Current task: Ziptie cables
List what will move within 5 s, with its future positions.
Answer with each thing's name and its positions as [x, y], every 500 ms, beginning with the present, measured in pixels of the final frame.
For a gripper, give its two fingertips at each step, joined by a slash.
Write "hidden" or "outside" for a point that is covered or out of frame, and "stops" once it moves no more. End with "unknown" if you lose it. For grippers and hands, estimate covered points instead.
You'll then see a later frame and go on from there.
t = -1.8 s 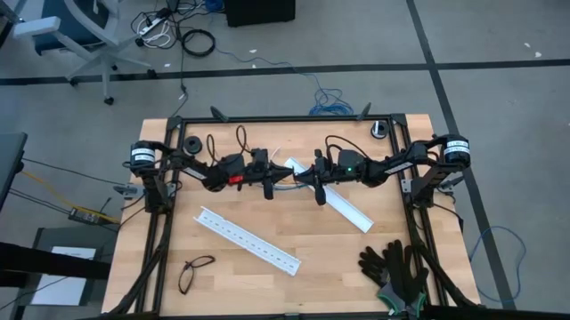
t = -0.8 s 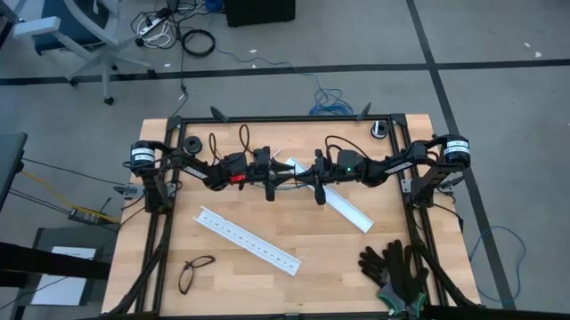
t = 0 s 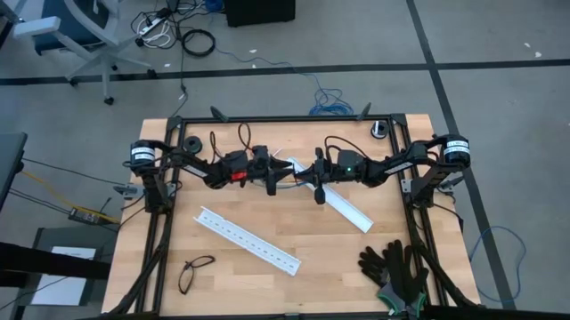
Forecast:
black zip tie: [293, 177] [295, 180] [296, 182] [295, 189] [292, 191] [289, 190] [285, 188] [280, 187] [278, 183] stops
robot's left gripper: [292, 165]/[294, 169] [301, 172]/[301, 173] [301, 172]/[301, 172] [300, 171]/[300, 171] [300, 169]/[300, 169] [268, 168]/[268, 168] [266, 184]/[266, 184] [266, 190]/[266, 190] [264, 190]/[264, 190] [258, 186]/[258, 186] [255, 187]/[255, 187]
robot's right gripper: [294, 176]/[294, 176] [294, 176]/[294, 176] [295, 176]/[295, 176] [295, 179]/[295, 174] [292, 191]/[292, 185] [285, 197]/[284, 191] [283, 205]/[282, 199] [273, 200]/[273, 200] [276, 174]/[276, 174] [274, 182]/[275, 180] [270, 190]/[270, 184]

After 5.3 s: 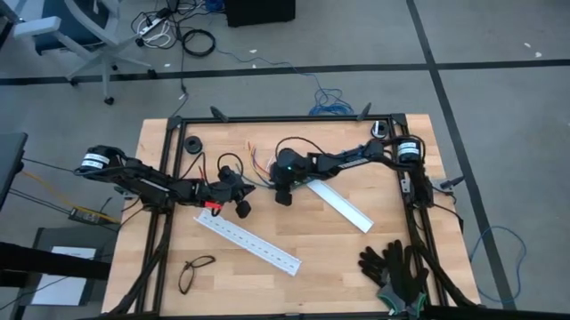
black zip tie: [273, 180] [272, 178] [269, 176] [269, 171] [269, 169] [269, 168] [269, 168] [269, 168] [269, 169] [267, 168] [271, 177]
robot's left gripper: [255, 187]/[255, 187] [254, 187]/[254, 187] [257, 186]/[257, 186] [253, 175]/[253, 175] [266, 170]/[266, 170] [274, 176]/[276, 178] [263, 165]/[268, 169] [263, 159]/[268, 162] [267, 162]/[267, 163] [270, 169]/[270, 169] [269, 180]/[269, 180]
robot's right gripper: [268, 188]/[269, 183] [268, 184]/[268, 184] [259, 173]/[259, 173] [264, 160]/[264, 160] [264, 153]/[264, 153] [263, 157]/[263, 157] [263, 156]/[263, 156] [263, 156]/[263, 156] [262, 155]/[262, 155] [269, 157]/[269, 156] [277, 175]/[276, 174]

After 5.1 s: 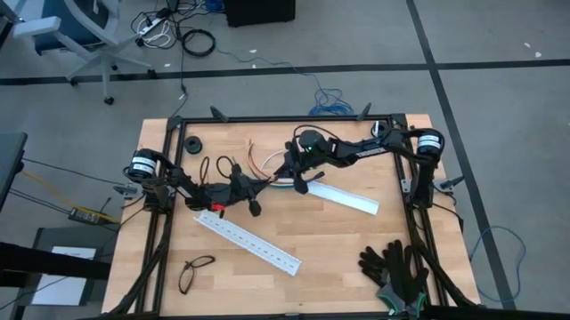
robot's right gripper: [274, 177]/[274, 175] [269, 183]/[268, 178] [269, 181]/[268, 181] [268, 175]/[268, 175] [269, 157]/[269, 157] [289, 147]/[289, 147] [282, 174]/[282, 173] [277, 184]/[276, 179] [272, 183]/[272, 181] [271, 176]/[271, 176] [274, 157]/[274, 157]

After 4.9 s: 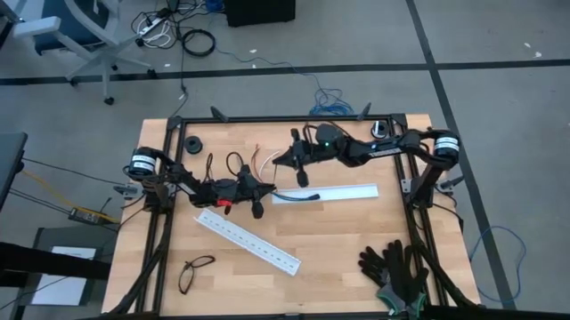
black zip tie: [275, 174] [284, 180] [283, 175] [285, 175] [285, 176] [284, 175] [275, 173] [280, 173] [286, 173] stops
robot's right gripper: [273, 160]/[273, 160] [280, 151]/[280, 151] [294, 167]/[294, 166] [275, 182]/[275, 180] [273, 186]/[272, 182] [272, 184]/[272, 184] [271, 173]/[271, 173] [276, 159]/[276, 159] [290, 156]/[290, 156] [279, 183]/[279, 182] [275, 184]/[274, 181]

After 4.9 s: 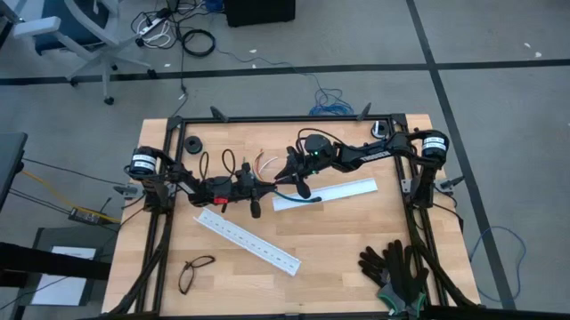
black zip tie: [288, 173] [284, 172] [277, 169] [283, 167] [286, 163] [289, 158] [291, 156] [296, 161] [298, 166] stops
robot's left gripper: [276, 185]/[276, 185] [279, 185]/[279, 185] [279, 186]/[279, 186] [277, 182]/[277, 182] [275, 178]/[275, 178] [274, 179]/[274, 179] [274, 176]/[274, 176] [280, 178]/[280, 178] [286, 180]/[286, 180] stops
robot's right gripper: [275, 183]/[274, 180] [274, 183]/[274, 182] [272, 171]/[272, 171] [287, 151]/[287, 151] [319, 146]/[319, 146] [315, 155]/[315, 155] [292, 174]/[292, 174] [288, 178]/[288, 173] [282, 186]/[281, 180] stops

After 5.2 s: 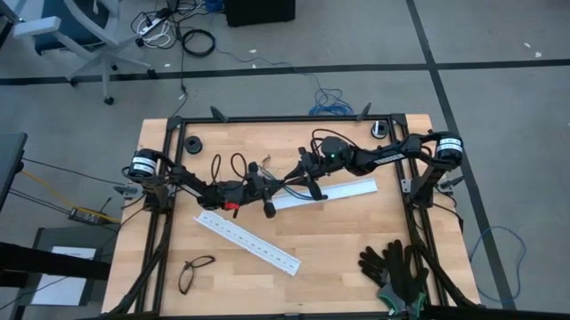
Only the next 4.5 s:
robot's right gripper: [285, 183]/[284, 179] [283, 180]/[283, 180] [288, 162]/[288, 162] [298, 171]/[298, 170] [287, 182]/[286, 176] [286, 182]/[286, 179] [285, 177]/[285, 177] [284, 165]/[284, 164] [303, 155]/[303, 155] [307, 169]/[307, 169]

